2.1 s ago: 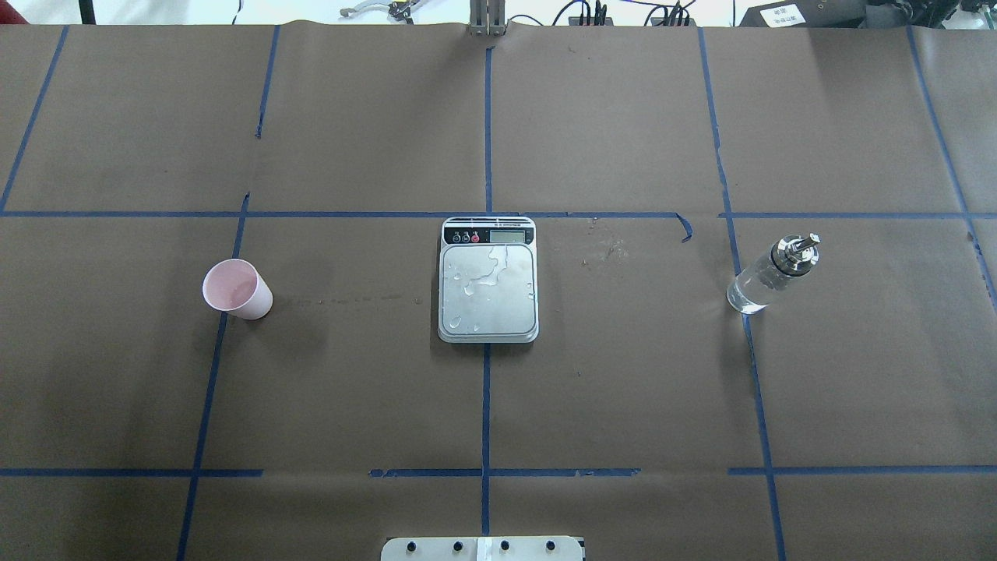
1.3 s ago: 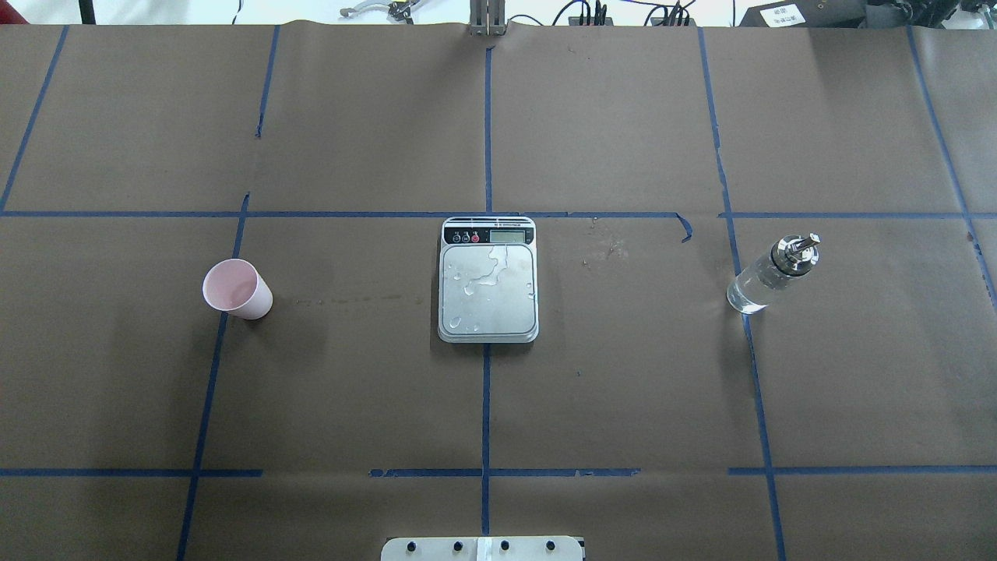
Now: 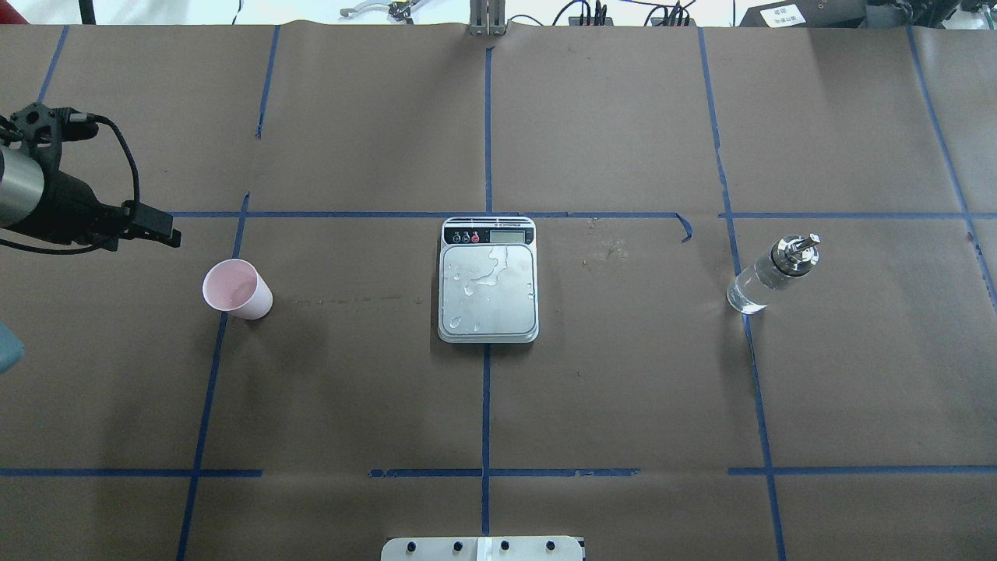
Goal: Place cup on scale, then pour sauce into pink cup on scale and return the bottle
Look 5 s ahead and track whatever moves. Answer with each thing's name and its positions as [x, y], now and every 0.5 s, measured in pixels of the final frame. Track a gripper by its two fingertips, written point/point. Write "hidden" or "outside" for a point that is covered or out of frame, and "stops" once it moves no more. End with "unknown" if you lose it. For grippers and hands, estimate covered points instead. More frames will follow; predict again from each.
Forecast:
pink cup: [237, 290] [237, 290] [237, 290] [237, 290] [247, 283] [291, 265] [427, 227] [475, 252] [484, 259] stops
robot's left gripper: [119, 242]/[177, 239] [149, 282]/[207, 277] [174, 290]/[231, 286] [189, 294]/[233, 291] [221, 295]/[225, 295] [258, 267]/[260, 267] [407, 240]/[409, 239] [451, 261]/[453, 260] [461, 269]/[463, 268] [450, 277]/[473, 268] [404, 247]/[470, 223]

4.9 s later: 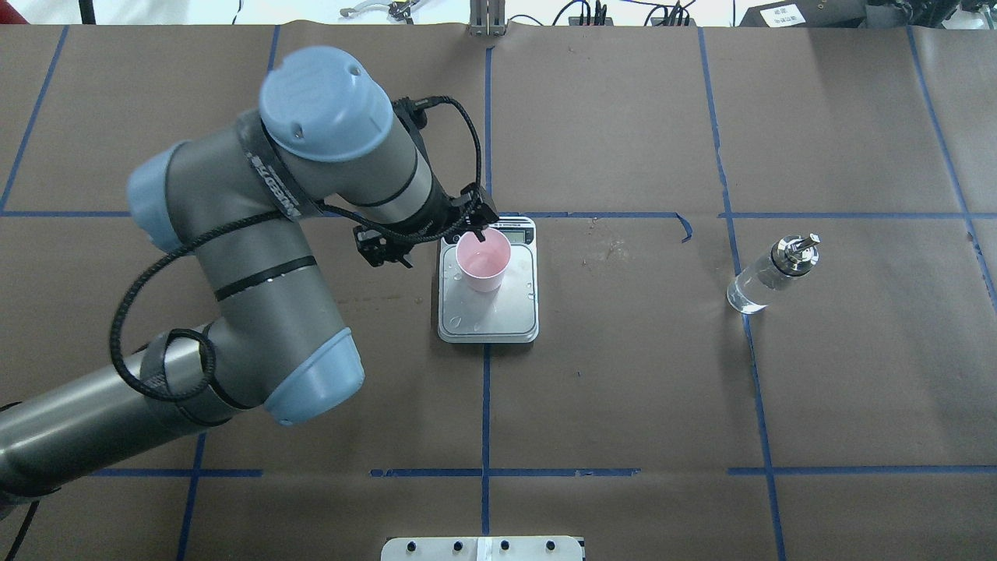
clear glass bottle with metal spout: [773, 276] [773, 276] [773, 276] [773, 276] [773, 276] [773, 276] [769, 273] [762, 268] [754, 260] [699, 227] [649, 207]
robot's left gripper: [414, 259]/[477, 236] [333, 169]/[405, 146] [259, 136]/[334, 116] [229, 133]/[305, 117] [198, 140]/[274, 130] [188, 139]/[265, 131] [188, 141]/[264, 134] [190, 142]/[265, 135] [191, 142]/[267, 134] [172, 136]/[248, 134] [56, 113]/[131, 133]
robot's right gripper: outside outside [858, 237]/[935, 244] [813, 289]/[886, 293] [761, 283]/[828, 282] [742, 285]/[804, 279] [726, 273]/[787, 267] [722, 268]/[778, 261] [721, 256]/[765, 249] [692, 234]/[738, 221] [628, 217]/[673, 196]

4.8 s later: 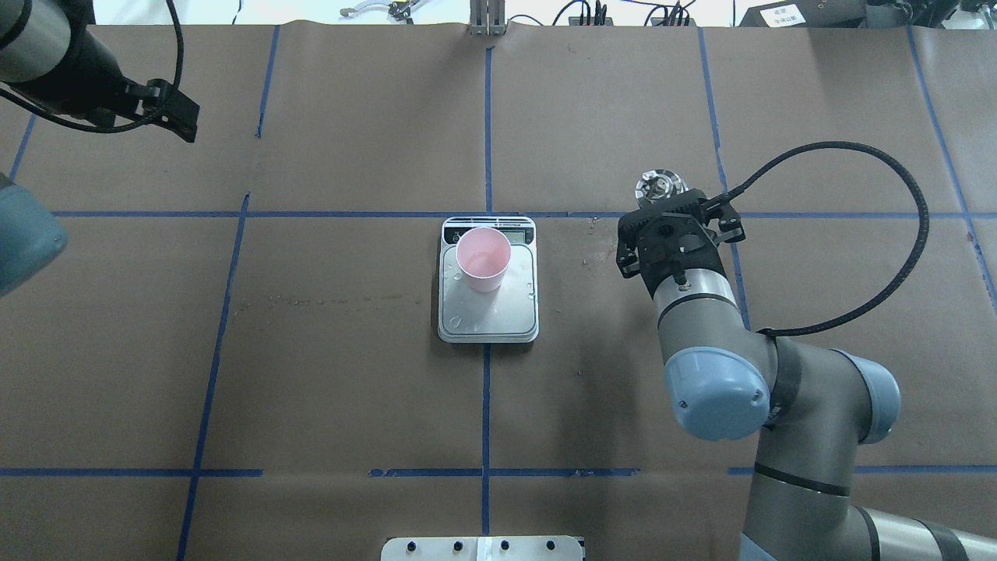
clear glass bottle with metal spout: [657, 207] [638, 207] [623, 204] [618, 185] [614, 172] [611, 171] [607, 172] [601, 189] [592, 200] [584, 204] [606, 204]
robot's left gripper: [114, 124]/[189, 134] outside/[60, 133] outside/[7, 146] outside/[2, 152] outside outside outside outside outside stops
robot's right gripper: [647, 214]/[693, 197] [627, 215]/[666, 189] [612, 205]/[638, 177] [608, 189]/[617, 160] [613, 175]/[607, 146] [609, 170]/[599, 141] [605, 176]/[596, 147] [597, 193]/[598, 165] [584, 202]/[596, 174] [569, 206]/[596, 179] [580, 198]/[623, 181]

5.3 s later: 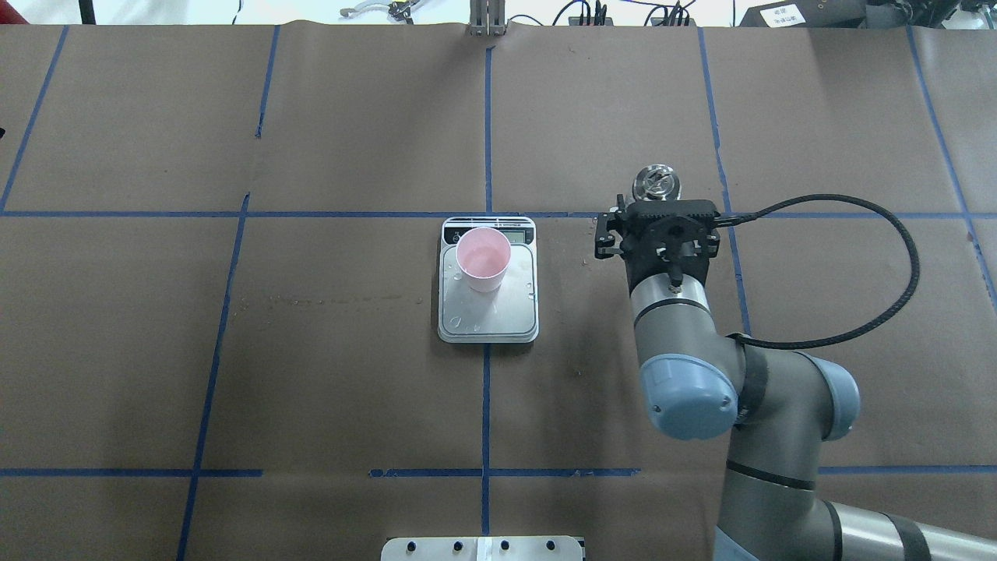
clear glass bottle with metal spout: [650, 204] [728, 225] [762, 242] [771, 257] [768, 263] stops
robot's right gripper: [621, 199]/[669, 197] [697, 211]/[743, 216] [732, 226]/[776, 235] [746, 239]/[789, 248] [740, 251]/[782, 261] [745, 253]/[787, 263] [746, 254]/[787, 264] [736, 255]/[796, 267] [742, 263]/[805, 274] [766, 307]/[838, 311] [818, 296]/[893, 296]

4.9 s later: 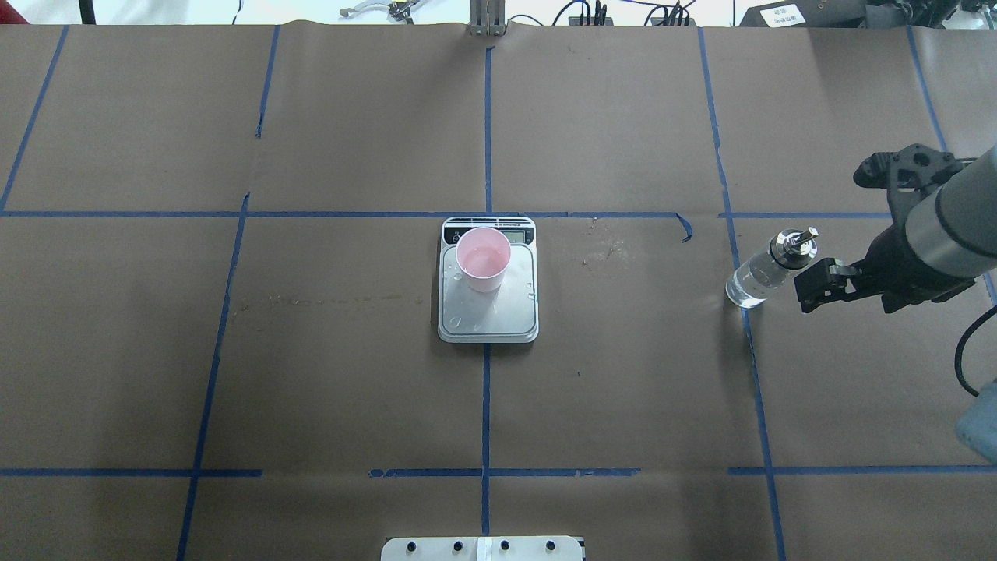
robot's right gripper: [806, 305]/[881, 305] [926, 239]/[995, 229] outside outside outside outside outside stops

